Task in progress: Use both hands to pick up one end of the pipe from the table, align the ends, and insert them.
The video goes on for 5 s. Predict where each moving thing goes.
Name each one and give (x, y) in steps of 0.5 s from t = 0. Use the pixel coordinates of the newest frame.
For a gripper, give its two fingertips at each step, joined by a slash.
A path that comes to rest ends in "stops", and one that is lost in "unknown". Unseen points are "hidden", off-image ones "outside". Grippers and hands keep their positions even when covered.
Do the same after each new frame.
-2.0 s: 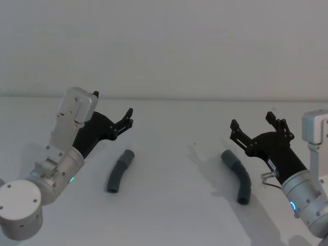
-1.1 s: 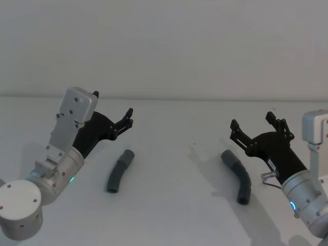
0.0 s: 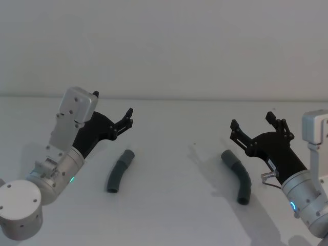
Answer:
robot's left gripper: (98, 93)/(131, 111) (98, 93)/(131, 111) (100, 97)/(132, 115) (103, 116)/(134, 133) (100, 136)/(131, 153) (98, 143)/(129, 158) (97, 146)/(128, 159) (106, 149)/(136, 163) (110, 154)/(140, 168) (115, 156)/(144, 171) (117, 159)/(146, 173)

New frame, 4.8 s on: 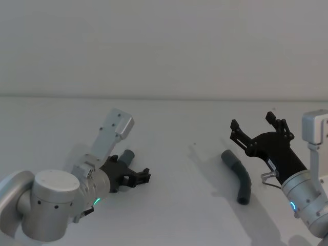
gray hose with white connector: (120, 169) (121, 169) (122, 170) (124, 170) (126, 170) (127, 170) stops
robot's left gripper: (117, 158)/(146, 172) (120, 161)/(146, 173) (121, 162)/(145, 173) (122, 162)/(143, 172) (123, 163)/(142, 172) (124, 164)/(140, 171) (126, 165)/(139, 171) stops
robot's right gripper: (234, 120)/(269, 112) (234, 120)/(269, 112) (234, 120)/(269, 112) (234, 121)/(268, 112) (229, 128)/(263, 118) (228, 150)/(261, 140) (226, 161)/(258, 151) (225, 166)/(256, 155) (226, 169)/(256, 158) stops

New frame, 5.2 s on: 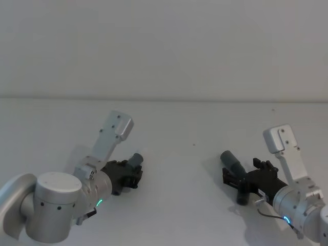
robot's right gripper: (225, 169)/(254, 159) (230, 167)/(247, 161) (237, 165)/(242, 163) (238, 165)/(242, 164) (238, 165)/(242, 164) (233, 166)/(245, 162) (226, 169)/(252, 159) (224, 170)/(254, 160) (223, 170)/(253, 161) (222, 171)/(252, 163) (225, 170)/(249, 164)

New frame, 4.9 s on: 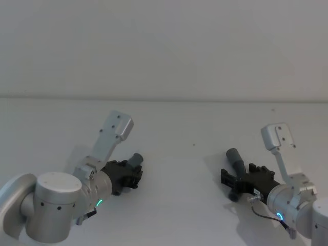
gray hose with white connector: (128, 171) (128, 171) (128, 171) (128, 171) (128, 170) (128, 162) (130, 148) (136, 148) (143, 153) (148, 161) (154, 170)
gray corrugated hose: (238, 174) (237, 173) (238, 172) (240, 163) (245, 151) (253, 147) (262, 153) (264, 161) (263, 170) (262, 179) (261, 182)
robot's left gripper: (127, 166)/(138, 171) (127, 166)/(138, 171) (127, 166)/(138, 171) (127, 166)/(138, 171) (127, 166)/(138, 171) (126, 158)/(137, 165) (129, 140)/(140, 148) (138, 136)/(148, 146) (146, 147)/(154, 157) (152, 155)/(159, 167) (159, 165)/(165, 177)
robot's right gripper: (223, 171)/(250, 164) (230, 169)/(243, 166) (234, 168)/(240, 167) (235, 155)/(241, 154) (239, 142)/(243, 140) (247, 142)/(250, 138) (256, 150)/(258, 145) (259, 160)/(261, 154) (257, 171)/(258, 164) (255, 179)/(256, 172) (254, 183)/(254, 175)

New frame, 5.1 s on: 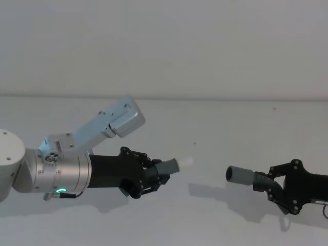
gray hose with white connector: (156, 172) (161, 175) (163, 175) (164, 176) (165, 178) (166, 180) (166, 183) (166, 185) (167, 188) (169, 190) (170, 190)
gray corrugated hose: (260, 183) (259, 184) (258, 185) (258, 185) (256, 186) (254, 187) (253, 188) (251, 189) (249, 189) (248, 188) (246, 189)
robot's left gripper: (161, 166)/(166, 179) (166, 169)/(171, 182) (168, 170)/(173, 183) (169, 170)/(174, 183) (171, 172)/(176, 185) (172, 175)/(177, 188) (172, 179)/(177, 192) (172, 180)/(177, 193) (173, 183)/(178, 195) (175, 185)/(180, 197) (176, 185)/(181, 197)
robot's right gripper: (254, 183)/(254, 176) (252, 185)/(252, 177) (251, 185)/(252, 178) (251, 185)/(251, 178) (248, 186)/(249, 179) (247, 187)/(248, 180) (246, 189)/(246, 181) (243, 190)/(244, 183) (242, 189)/(242, 182) (239, 188)/(239, 181) (237, 191)/(237, 183)

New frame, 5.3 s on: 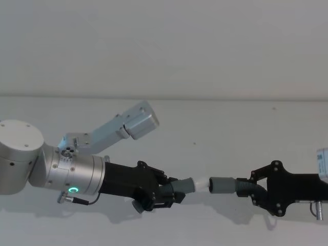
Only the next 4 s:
robot's left gripper: (177, 186)/(182, 198) (178, 188)/(183, 200) (177, 188)/(182, 201) (176, 188)/(181, 200) (177, 189)/(182, 201) stops

